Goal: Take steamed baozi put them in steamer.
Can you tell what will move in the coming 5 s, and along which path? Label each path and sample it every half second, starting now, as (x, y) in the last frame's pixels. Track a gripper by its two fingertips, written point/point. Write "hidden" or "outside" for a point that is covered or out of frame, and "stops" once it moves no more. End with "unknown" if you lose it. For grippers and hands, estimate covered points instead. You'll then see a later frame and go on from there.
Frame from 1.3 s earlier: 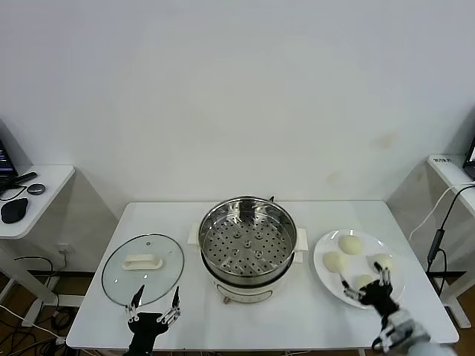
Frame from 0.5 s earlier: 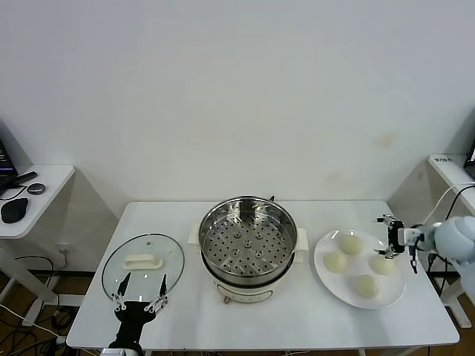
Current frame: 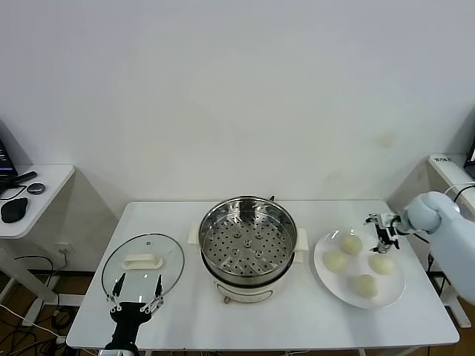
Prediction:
white steamed bun: (351, 244) (351, 243) (350, 241) (350, 240) (327, 197) (255, 211) (246, 217) stops
robot's left gripper: (122, 273)/(157, 276) (119, 273)/(154, 275) (118, 272)/(154, 274) (123, 270)/(158, 273) (123, 264)/(158, 268) (117, 263)/(153, 265) (112, 264)/(148, 265) (113, 263)/(149, 264) (115, 261)/(151, 263) (121, 256)/(156, 259) (117, 257)/(153, 260)
robot's right gripper: (362, 227)/(367, 251) (350, 233)/(357, 257) (349, 237)/(353, 255) (350, 230)/(354, 246) (312, 187)/(319, 204) (245, 208)/(261, 222) (237, 215)/(254, 222) (234, 214)/(255, 220) (237, 204)/(261, 218) (307, 207)/(322, 234) (341, 239)/(351, 266)

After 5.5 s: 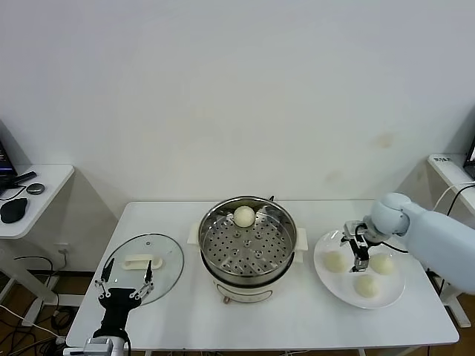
white steamed bun: (335, 261) (335, 261) (337, 255) (327, 231) (286, 213) (237, 226) (232, 229) (228, 233) (224, 235) stops
robot's right gripper: (340, 248)/(348, 273) (331, 251)/(337, 273) (332, 254)/(335, 267) (335, 225)/(338, 238) (270, 202)/(272, 217) (232, 226)/(233, 240) (223, 231)/(223, 245) (227, 218)/(228, 244) (308, 218)/(317, 245) (365, 254)/(376, 282) (370, 268)/(380, 296)

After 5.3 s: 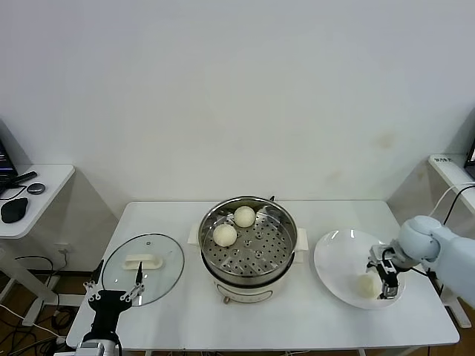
white steamed bun: (366, 286) (367, 283) (365, 259) (321, 250) (267, 246) (246, 251) (247, 256) stops
robot's left gripper: (101, 260)/(138, 262) (101, 260)/(138, 262) (102, 257)/(140, 259) (100, 254)/(138, 256) (92, 253)/(130, 255) (90, 255)/(128, 256) (92, 254)/(130, 255) (96, 250)/(134, 252) (103, 251)/(140, 254) (103, 253)/(139, 256) (101, 254)/(137, 257)
robot's right gripper: (367, 274)/(376, 301) (363, 277)/(369, 296) (363, 258)/(368, 274) (312, 202)/(319, 218) (243, 228)/(259, 241) (236, 254)/(254, 261) (235, 245)/(263, 254) (267, 214)/(291, 234) (346, 223)/(358, 251) (387, 243)/(396, 270) (385, 250)/(393, 276)

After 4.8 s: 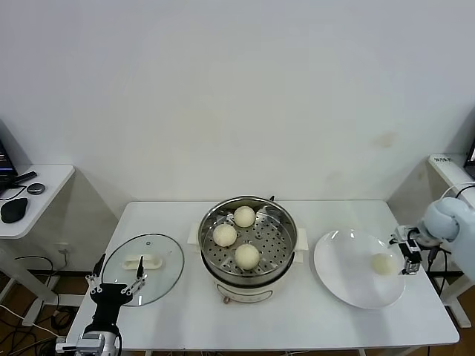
white steamed bun: (381, 263) (383, 263) (371, 240) (359, 217) (278, 201) (266, 225) (265, 234) stops
robot's left gripper: (102, 254)/(139, 257) (100, 255)/(136, 257) (100, 254)/(137, 257) (105, 252)/(142, 255) (104, 252)/(140, 255) (100, 252)/(136, 254) (97, 251)/(134, 253) (98, 249)/(135, 251) (100, 250)/(137, 253) (105, 256)/(141, 259) (97, 254)/(131, 263)
robot's right gripper: (389, 249)/(398, 275) (380, 254)/(387, 278) (378, 255)/(382, 270) (356, 213)/(358, 228) (279, 196)/(282, 213) (268, 220)/(271, 237) (266, 227)/(268, 245) (265, 214)/(266, 241) (272, 192)/(262, 219) (295, 182)/(271, 202) (372, 237)/(340, 241)

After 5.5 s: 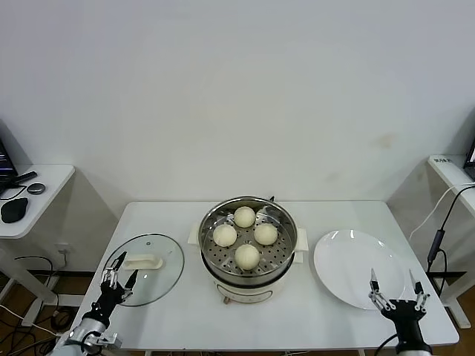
glass lid with white handle: (142, 269) (142, 269) (142, 268) (141, 267) (133, 262) (123, 251) (139, 226) (202, 225) (233, 229) (244, 235) (248, 237)
robot's left gripper: (124, 253)/(136, 271) (128, 246)/(133, 264) (129, 238)/(133, 256) (136, 238)/(138, 250) (134, 243)/(135, 245) (112, 228)/(113, 230) (123, 195)/(125, 198) (199, 193)/(200, 196) (232, 196)/(232, 199) (242, 202)/(242, 205) (246, 205)/(246, 208)
robot's right gripper: (415, 272)/(378, 269) (421, 279)/(383, 275) (416, 282)/(378, 278) (412, 284)/(374, 281) (407, 284)/(370, 281) (396, 285)/(360, 284) (378, 287)/(344, 289) (362, 286)/(329, 290) (357, 286)/(325, 291) stops

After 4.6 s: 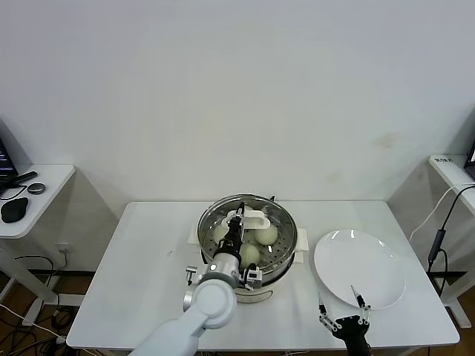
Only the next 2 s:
robot's left gripper: (243, 203)/(243, 205) (246, 206)/(246, 209) (246, 207)/(245, 212) (233, 206)/(241, 225) (179, 238)/(214, 252)

